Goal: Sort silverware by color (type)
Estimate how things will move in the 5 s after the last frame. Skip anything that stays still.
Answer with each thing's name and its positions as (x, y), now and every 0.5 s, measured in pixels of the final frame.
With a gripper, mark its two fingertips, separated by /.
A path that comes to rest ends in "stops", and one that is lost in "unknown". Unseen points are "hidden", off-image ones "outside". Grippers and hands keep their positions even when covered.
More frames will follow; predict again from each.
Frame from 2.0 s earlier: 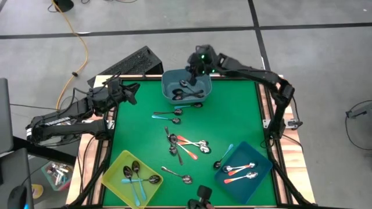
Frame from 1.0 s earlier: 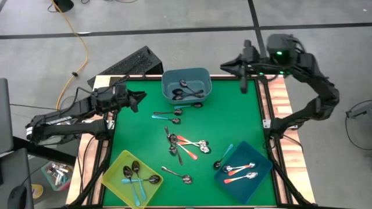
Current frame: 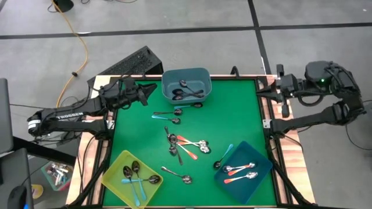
robot's left gripper: (156, 84)/(157, 85) (153, 79)/(154, 80) (151, 77)/(152, 77) (153, 77)/(154, 77) (151, 74)/(152, 75) (161, 92)/(163, 95) (167, 108)/(168, 113) (161, 110)/(159, 115) (149, 101)/(148, 107) (142, 101)/(142, 107) (142, 103)/(142, 109)
robot's right gripper: (255, 96)/(255, 93) (243, 101)/(243, 99) (241, 100)/(241, 97) (249, 88)/(249, 85) (241, 88)/(241, 85) (239, 95)/(239, 93) (223, 104)/(223, 102) (203, 113)/(203, 112) (193, 125)/(193, 123) (190, 138)/(190, 132) (190, 148)/(190, 141)

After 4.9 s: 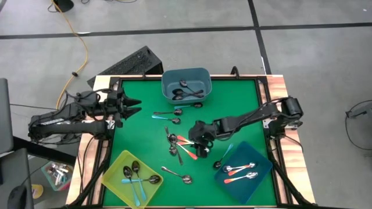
robot's right gripper: (190, 147)/(190, 141) (192, 149)/(192, 143) (193, 144)/(194, 138) (196, 144)/(196, 138) (195, 146)/(195, 140) (199, 147)/(199, 141) (198, 140)/(199, 134) (194, 137)/(196, 131) (194, 137)/(195, 137) (184, 135)/(184, 135) (184, 142)/(184, 138)

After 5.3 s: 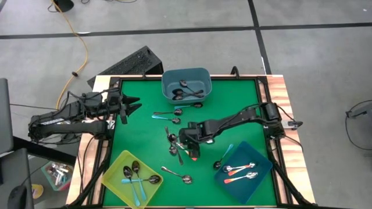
red-handled silver spoon: hidden hidden hidden (192, 139) (191, 138) (191, 139) (191, 139) (191, 136) (194, 126) (206, 130) (231, 156)
robot's right gripper: (187, 147)/(187, 141) (188, 147)/(188, 141) (191, 146)/(189, 140) (197, 144)/(195, 139) (189, 143)/(187, 138) (185, 145)/(183, 140) (186, 142)/(185, 140) (185, 141)/(185, 141) (183, 123)/(183, 123) (194, 128)/(194, 128) (224, 158)/(224, 158)

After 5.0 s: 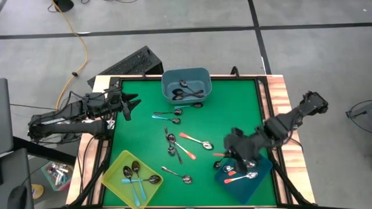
red-handled silver spoon: (231, 156) (245, 157) (244, 158) (244, 163) (244, 169) (244, 172) (244, 176) (244, 176) (244, 173) stops
robot's right gripper: (224, 158)/(224, 158) (238, 156)/(238, 156) (237, 154)/(237, 154) (235, 165)/(235, 164) (238, 175)/(238, 175) (238, 182)/(238, 181) (238, 182)/(237, 180) (239, 183)/(237, 179) (239, 180)/(237, 176) (235, 169)/(234, 165) (213, 137)/(213, 133)

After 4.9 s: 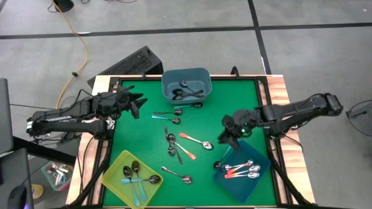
red-handled silver spoon: (243, 171) (243, 171) (243, 171) (243, 171) (243, 171) (243, 171) (246, 174) (248, 176) (251, 179) stops
dark blue plastic bin: (242, 171) (242, 171) (242, 171) (242, 171) (242, 171) (242, 171) (244, 173) (245, 175) stops
robot's right gripper: (218, 144)/(218, 140) (197, 132)/(198, 128) (173, 128)/(174, 123) (186, 131)/(186, 126) (214, 146)/(212, 141) (224, 154)/(222, 150) (230, 164)/(228, 160) (227, 159)/(224, 155) stops

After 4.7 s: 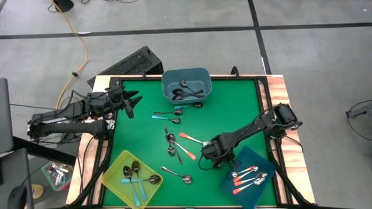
blue-handled dark spoon: (223, 157) (221, 153) (218, 150) (216, 148) hidden (174, 138) (159, 143) (137, 165) (131, 178) (134, 180) (137, 180)
robot's left gripper: (139, 92)/(142, 97) (138, 91)/(141, 95) (138, 91)/(141, 95) (139, 93)/(142, 97) (141, 96)/(143, 101) (141, 96)/(144, 100) (141, 98)/(144, 101) (141, 100)/(143, 102) (140, 102)/(143, 104) stops
robot's right gripper: (228, 158)/(225, 154) (225, 155)/(223, 152) (223, 154)/(223, 153) (212, 150)/(212, 150) (196, 146)/(196, 146) (172, 140)/(172, 140) (157, 140)/(157, 140) (135, 164)/(135, 164) (131, 179)/(131, 179) (138, 181)/(138, 181) (139, 180)/(139, 180)

